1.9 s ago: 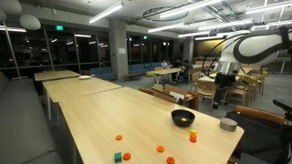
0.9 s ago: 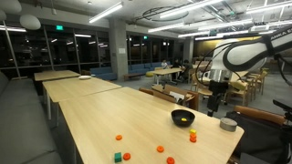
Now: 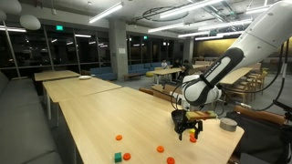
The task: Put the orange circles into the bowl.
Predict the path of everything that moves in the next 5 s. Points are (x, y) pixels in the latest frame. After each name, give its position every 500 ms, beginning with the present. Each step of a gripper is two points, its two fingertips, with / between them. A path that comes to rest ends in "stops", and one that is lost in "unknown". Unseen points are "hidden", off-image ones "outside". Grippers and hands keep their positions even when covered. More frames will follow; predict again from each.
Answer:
gripper: (195, 138)/(181, 140) (195, 146)/(178, 143) (200, 152)/(183, 146) (207, 152)/(191, 145) (207, 143)/(191, 138) (200, 139)/(185, 134) (198, 143)/(182, 139) (202, 140)/(186, 137) (200, 137)/(185, 135) (200, 140)/(185, 137) (200, 141)/(186, 139)

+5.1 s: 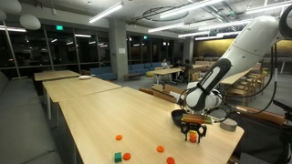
orange disc: (193, 139) (192, 137) (191, 132) (189, 123) (188, 114) hidden hidden hidden hidden hidden hidden
gripper: (199, 142)/(187, 140) (195, 142)/(189, 140) (193, 133)/(186, 133) (191, 123)/(185, 123) (191, 116)/(185, 116) (191, 115)/(181, 115) (190, 123)/(177, 123) (198, 133)/(182, 133) (198, 139)/(183, 136) (200, 141)/(185, 137) (199, 139)/(185, 134)

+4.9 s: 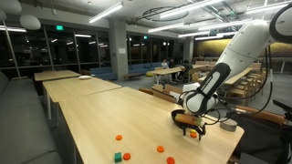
orange disc: (193, 135) (193, 135) (193, 135) (193, 135) (193, 135) (193, 135) (193, 135) (193, 135) (193, 135) (191, 134) (188, 131)
gripper: (200, 139)/(185, 135) (198, 138)/(185, 132) (196, 138)/(182, 133) (203, 136)/(188, 131) (202, 134)/(187, 131) (200, 136)/(185, 135) (199, 136)/(185, 135) (197, 136)/(183, 134) (198, 136)/(184, 133) (194, 135)/(186, 134) (193, 134)/(186, 133)

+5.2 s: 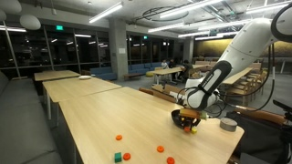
orange disc: (187, 129) (184, 122) (184, 117) (184, 115) (183, 116) (182, 117) (181, 118) (181, 118) (181, 118) (181, 118) hidden
gripper: (191, 130)/(184, 129) (187, 122)/(181, 120) (187, 118)/(181, 117) (187, 115)/(181, 114) (184, 114)/(172, 115) (171, 119)/(159, 121) (166, 132)/(155, 137) (163, 139)/(151, 144) (167, 145)/(152, 149) (169, 146)/(155, 149) (167, 144)/(153, 147)

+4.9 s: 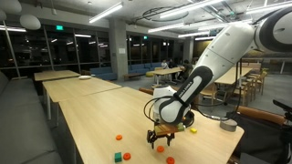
orange disc: (160, 149) (160, 149) (160, 149) (160, 149) (160, 149) (160, 149) (161, 149) (161, 147) (161, 143) (169, 124) (177, 112)
gripper: (168, 145)/(153, 148) (167, 144)/(152, 147) (167, 146)/(152, 149) (168, 146)/(153, 149) (169, 146)/(155, 149) (169, 145)/(155, 149) (167, 146)/(156, 150) (165, 148)/(158, 150) (164, 142)/(158, 144) (172, 125)/(166, 125) (181, 112)/(175, 113)

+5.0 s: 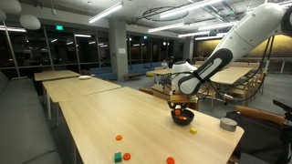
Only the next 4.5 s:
orange disc: (177, 112) (181, 116) (182, 118) stops
gripper: (181, 112)/(175, 113) (185, 110)/(179, 110) (185, 111)/(173, 111) (171, 109)/(160, 112) (161, 108)/(152, 112) (150, 109)/(142, 115) (142, 113)/(135, 118) (137, 119)/(131, 125) (130, 125)/(126, 132) (126, 125)/(123, 134)

